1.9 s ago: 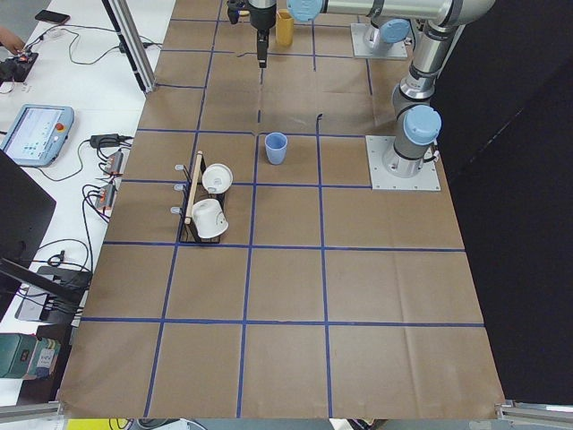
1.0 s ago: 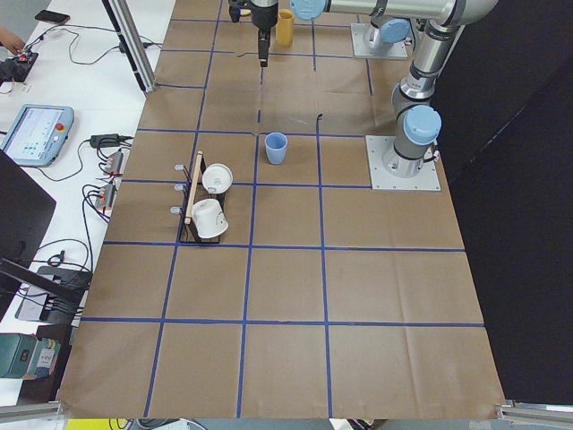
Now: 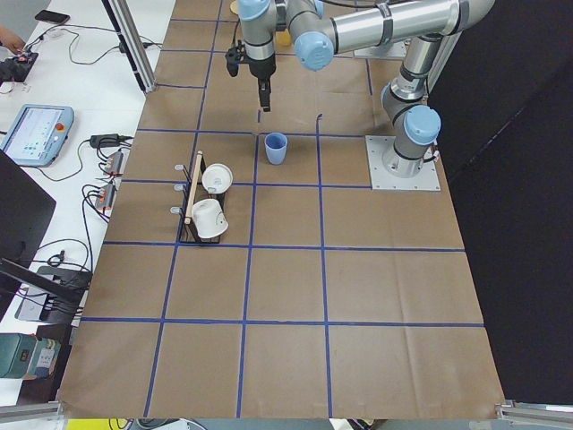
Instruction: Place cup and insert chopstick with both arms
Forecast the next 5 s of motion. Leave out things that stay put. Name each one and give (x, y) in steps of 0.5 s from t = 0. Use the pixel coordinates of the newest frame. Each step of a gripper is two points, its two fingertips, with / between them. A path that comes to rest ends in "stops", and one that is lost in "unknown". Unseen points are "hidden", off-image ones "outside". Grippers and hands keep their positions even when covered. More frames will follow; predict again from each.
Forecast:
light blue cup: (276, 149) (276, 149) (276, 149) (276, 149) (274, 145) (266, 126) (259, 99) (256, 80) (259, 79) stops
right gripper: (267, 112)/(266, 106) (271, 146)/(270, 139) (272, 149)/(271, 142) (273, 152)/(273, 145) (273, 150)/(273, 144) (267, 131)/(267, 125) (262, 102)/(262, 96) (260, 82)/(260, 77) (263, 81)/(263, 76) stops

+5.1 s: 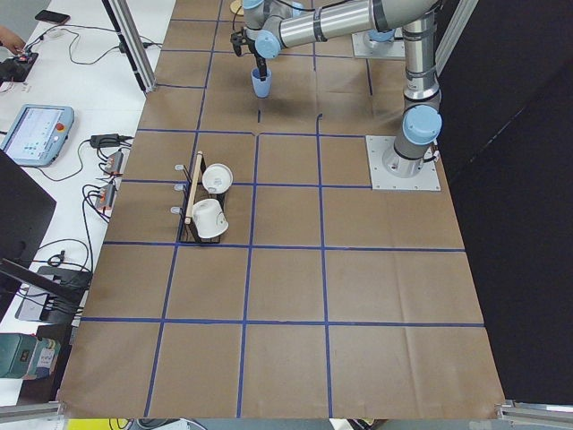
pink chopstick: hidden hidden hidden (279, 15) hidden hidden hidden hidden hidden hidden (256, 46)
right gripper: (263, 81)/(263, 73) (262, 75)/(262, 70) (261, 74)/(261, 69) (261, 74)/(261, 68) (262, 72)/(262, 67) stops

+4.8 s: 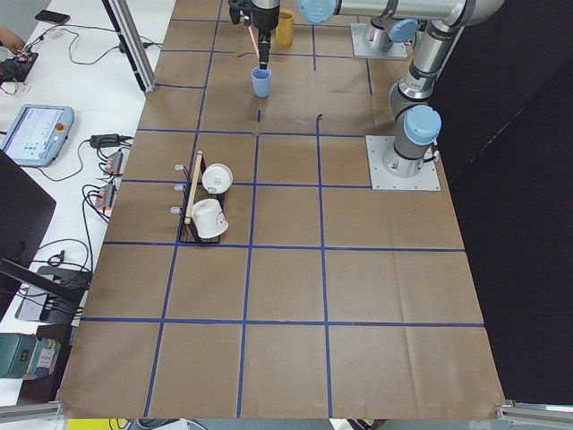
pink chopstick: (254, 43) (257, 51) (260, 58) (261, 64) (258, 66) (255, 69) stops
left gripper: (248, 26)/(248, 23) (251, 32)/(251, 29) (253, 38)/(253, 36) (256, 40)/(256, 37) (257, 35)/(257, 31) (259, 30)/(259, 25) (260, 27)/(260, 22) outside outside outside outside

